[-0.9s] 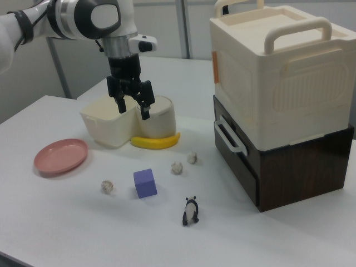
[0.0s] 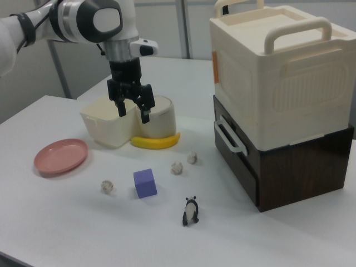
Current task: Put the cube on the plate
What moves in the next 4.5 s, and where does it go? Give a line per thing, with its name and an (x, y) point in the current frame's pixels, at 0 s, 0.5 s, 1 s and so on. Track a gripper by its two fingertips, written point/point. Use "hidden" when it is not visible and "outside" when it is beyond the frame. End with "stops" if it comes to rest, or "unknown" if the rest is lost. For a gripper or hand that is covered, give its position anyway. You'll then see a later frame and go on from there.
purple cube: (145, 183) (145, 183) (143, 183) (139, 183) (136, 185) (128, 188) (106, 164) (88, 155) (74, 156) (63, 156)
gripper: (146, 122)/(125, 116) (136, 135)/(114, 130) (163, 155)/(137, 158) (156, 179)/(129, 185) (151, 185)/(125, 191) (143, 188)/(121, 192) (120, 162)/(103, 161) (82, 148)/(69, 145) (70, 152)/(56, 146) (72, 125)/(56, 119)

